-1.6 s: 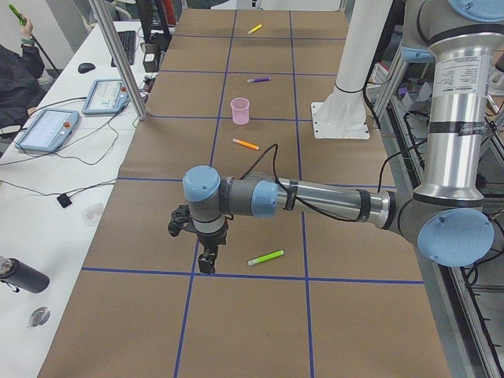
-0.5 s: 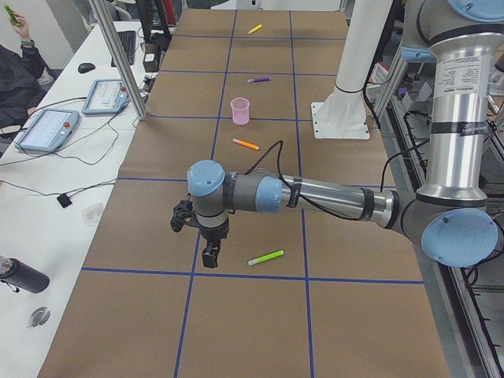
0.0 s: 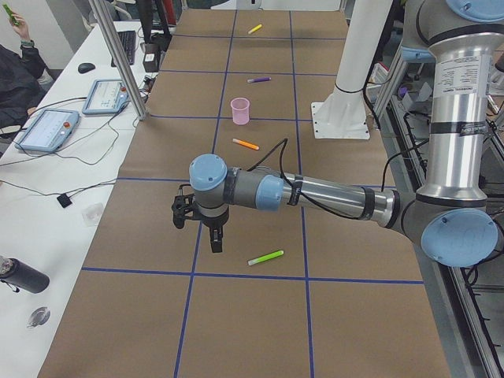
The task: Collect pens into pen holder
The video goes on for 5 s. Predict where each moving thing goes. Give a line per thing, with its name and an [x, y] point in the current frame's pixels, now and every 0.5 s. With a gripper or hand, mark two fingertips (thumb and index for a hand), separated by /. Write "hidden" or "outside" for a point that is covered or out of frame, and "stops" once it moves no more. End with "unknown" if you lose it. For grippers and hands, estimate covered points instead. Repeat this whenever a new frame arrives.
green-handled stick tool: [29, 40] [29, 40] [29, 41] [29, 41] [29, 41] [29, 41] [28, 41] [27, 42] [25, 43] [23, 45] [21, 47]
person's hand: [14, 21]/[15, 14] [14, 22]/[15, 14] [14, 22]/[14, 15] [13, 22]/[14, 15] [13, 22]/[14, 15] [13, 22]/[14, 15] [11, 22]/[12, 15] [7, 23]/[9, 16] [5, 25]/[6, 18] [3, 30]/[4, 22] [2, 33]/[2, 26]
robot's left gripper: [218, 249]/[218, 222] [233, 252]/[227, 227] [246, 262]/[240, 240] [254, 267]/[248, 245] [257, 266]/[252, 247] [259, 267]/[254, 251] [260, 268]/[256, 254] [260, 266]/[257, 257] stops

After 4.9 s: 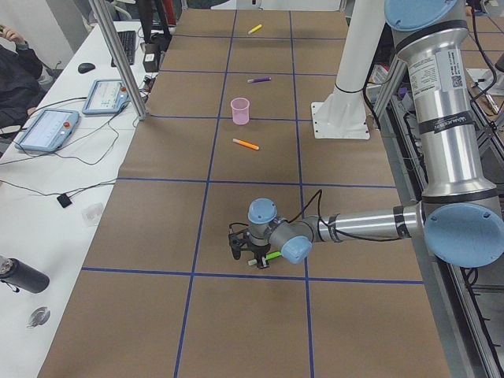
green pen: [265, 258] [263, 250] [258, 239] [238, 191] [219, 140] [201, 93] [204, 89] [206, 85] stops
green-handled stick tool: [21, 47] [21, 47] [23, 47] [27, 46] [29, 44] [31, 43] [30, 43] stops
robot's left gripper: [260, 266]/[258, 258] [259, 265]/[258, 260] [249, 242]/[248, 238] [214, 185]/[214, 181] [187, 121]/[188, 117] [194, 91]/[195, 88] [196, 85]/[197, 82] [199, 83]/[200, 79] stops
robot's right gripper: [256, 5]/[257, 0] [256, 5]/[257, 0] [255, 5]/outside [256, 6]/[257, 1] [256, 12]/[254, 7] [255, 21]/[250, 15] [255, 27]/[247, 23] [255, 31]/[248, 27] [255, 32]/[249, 30] stops

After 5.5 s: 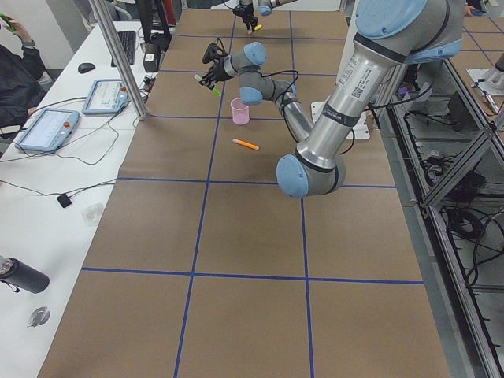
green pen: [208, 85] [208, 86] [208, 87] [208, 87] [208, 86] [214, 86] [230, 86] [235, 91] [235, 99] hidden hidden
yellow pen: [255, 29] [255, 29] [255, 29] [255, 29] [253, 28] [248, 27] [241, 24] [236, 23] [232, 24] [229, 31] [226, 41]
robot's left gripper: [201, 84]/[202, 81] [201, 84]/[202, 81] [201, 85]/[202, 82] [201, 85]/[202, 82] [201, 85]/[202, 82] [204, 83]/[206, 80] [224, 81]/[226, 78] [228, 90]/[230, 87] [228, 96]/[229, 93] [230, 100]/[235, 90] [232, 111]/[239, 96]
robot's right gripper: [255, 33]/[251, 31] [255, 33]/[251, 31] [255, 32]/[251, 31] [255, 32]/[252, 31] [254, 32]/[252, 31] [247, 29]/[245, 28] [239, 26]/[238, 25] [233, 23]/[232, 22] [228, 25]/[228, 24] [225, 24]/[224, 23] [219, 32]/[218, 31]

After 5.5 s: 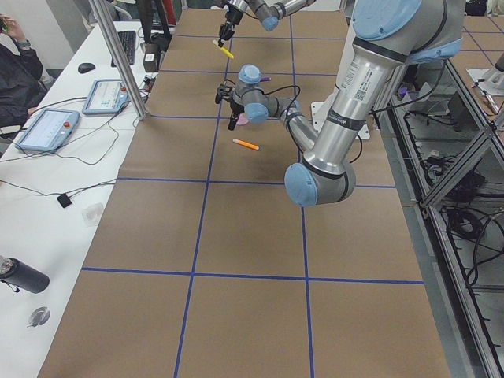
orange pen: [246, 144] [246, 144] [246, 144] [246, 143] [245, 141] [235, 134] [228, 133] [223, 131] [222, 126] [222, 121] [217, 101]
yellow pen: [224, 50] [226, 59] [227, 65] [227, 65] [227, 66] [226, 69] hidden hidden hidden hidden hidden
robot's left gripper: [230, 129]/[236, 114] [236, 144]/[241, 130] [240, 147]/[244, 135] [241, 145]/[243, 139] [240, 142]/[241, 139] [229, 135]/[230, 133] [221, 134]/[223, 131] [216, 135]/[217, 133] [215, 136]/[217, 133] [215, 130]/[217, 127] [211, 99]/[213, 96]
robot's right gripper: [220, 47]/[219, 47] [223, 59]/[222, 58] [224, 62]/[222, 61] [224, 63]/[223, 62] [224, 63]/[223, 62] [222, 67]/[221, 66] [220, 77]/[219, 76] [229, 87]/[227, 86] [233, 93]/[232, 92] [235, 94]/[232, 91] [239, 88]/[235, 83]

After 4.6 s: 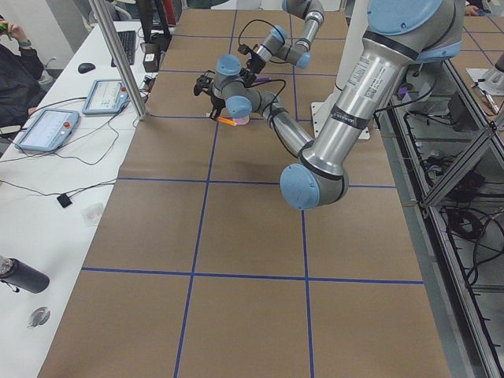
orange pen: [221, 120] [216, 93] [218, 77] [223, 74] [224, 77] [225, 80] [225, 81] [226, 82] [226, 82] stops
robot's left gripper: [215, 121]/[217, 119] [209, 91]/[211, 88] [211, 74]/[212, 71] [215, 75]/[216, 72] [217, 80]/[218, 77] [218, 81]/[219, 78] [218, 82]/[219, 79] [218, 83]/[219, 80] [218, 83]/[219, 80] [218, 84]/[220, 80] [225, 82]/[227, 79]
robot's right gripper: [237, 93]/[233, 89] [239, 84]/[237, 78] [243, 77]/[244, 69] [248, 80]/[249, 71] [250, 83]/[250, 74] [253, 84]/[253, 76] [255, 84]/[254, 77] [256, 84]/[255, 79] [257, 84]/[256, 80] [256, 82]/[256, 80] [251, 75]/[251, 74]

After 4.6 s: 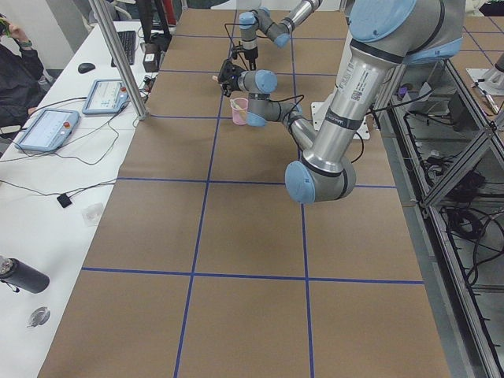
orange pen: [228, 83] [230, 86] [232, 88] [231, 94] [233, 99] [237, 103] [239, 106] stops
purple pen: hidden hidden [248, 68] [247, 67] [245, 65] [244, 64] [241, 63] [236, 64] [234, 68] [235, 78] [236, 88]
robot's left gripper: [220, 83]/[221, 80] [226, 84]/[227, 80] [225, 88]/[226, 84] [224, 93]/[225, 90] [225, 97]/[226, 94] [228, 98]/[230, 93] [228, 95]/[235, 78] [214, 103]/[220, 86] [192, 120]/[197, 101] [184, 125]/[188, 105] [185, 133]/[189, 113]
robot's right gripper: [255, 80]/[255, 79] [249, 73]/[249, 72] [245, 71]/[245, 69] [244, 69]/[244, 68] [243, 68]/[243, 67] [243, 68]/[243, 66] [236, 63]/[236, 61] [229, 59]/[228, 58] [231, 69]/[230, 68] [233, 82]/[231, 82] [234, 89]/[232, 88]

